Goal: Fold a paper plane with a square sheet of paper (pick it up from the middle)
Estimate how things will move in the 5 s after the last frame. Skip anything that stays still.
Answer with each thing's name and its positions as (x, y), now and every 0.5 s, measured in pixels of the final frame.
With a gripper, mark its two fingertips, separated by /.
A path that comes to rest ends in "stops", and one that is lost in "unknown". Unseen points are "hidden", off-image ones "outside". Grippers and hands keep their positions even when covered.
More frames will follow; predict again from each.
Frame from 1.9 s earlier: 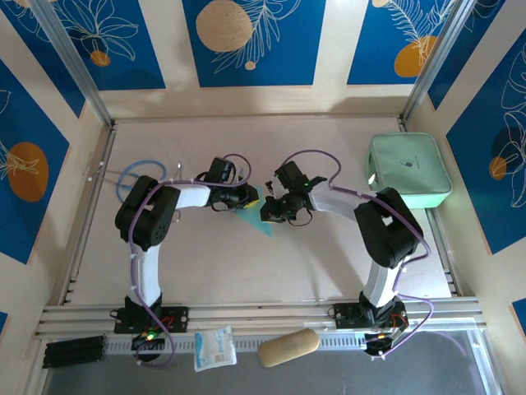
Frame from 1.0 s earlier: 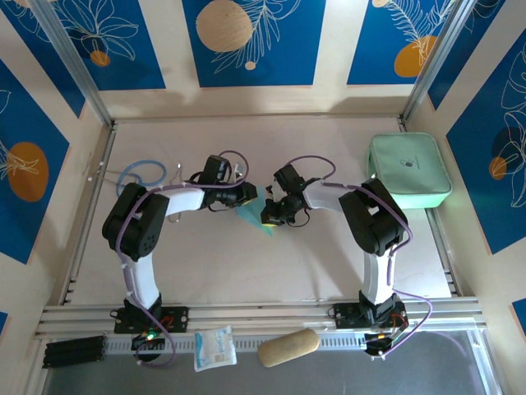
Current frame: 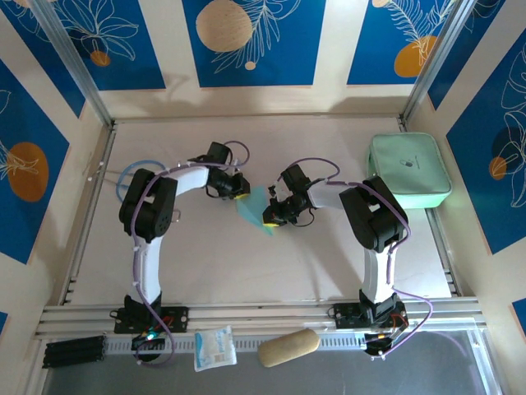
light blue folded paper: (254, 208) (254, 208) (255, 208) (255, 208) (255, 207) (255, 207) (255, 207) (253, 209) (251, 210) (249, 210) (249, 198)
robot's left gripper: (245, 195)/(248, 193) (235, 179)/(238, 178) (255, 203)/(256, 203) (255, 202)/(256, 202) (254, 202)/(255, 202) (253, 198)/(260, 196) (227, 197)/(239, 190) (227, 206)/(237, 199) (234, 210)/(240, 206) (235, 212)/(238, 210) (235, 195)/(241, 190)
robot's right gripper: (265, 224)/(266, 224) (265, 224)/(266, 224) (266, 225)/(266, 225) (264, 216)/(264, 216) (272, 229)/(272, 229) (274, 218)/(280, 220) (267, 206)/(272, 208) (261, 212)/(265, 213) (258, 215)/(262, 216) (256, 218)/(258, 218) (255, 204)/(255, 204)

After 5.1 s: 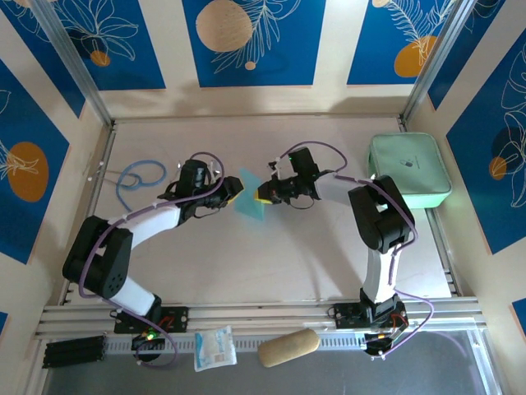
light blue folded paper: (249, 195) (250, 187) (250, 186) (250, 185) (250, 184) (247, 183) (244, 182) (224, 173) (219, 174) (225, 182) (229, 194)
robot's left gripper: (238, 192)/(243, 187) (249, 185)/(253, 177) (246, 188)/(251, 179) (251, 183)/(254, 176) (252, 181)/(254, 177) (252, 180)/(253, 178) (248, 178)/(248, 178) (230, 165)/(231, 165) (226, 179)/(227, 179) (230, 187)/(233, 188) (246, 194)/(256, 197)
robot's right gripper: (255, 198)/(255, 199) (254, 190)/(254, 190) (255, 189)/(255, 189) (254, 190)/(254, 190) (254, 190)/(255, 191) (255, 192)/(256, 192) (267, 189)/(272, 194) (294, 186)/(304, 190) (307, 191)/(318, 196) stops

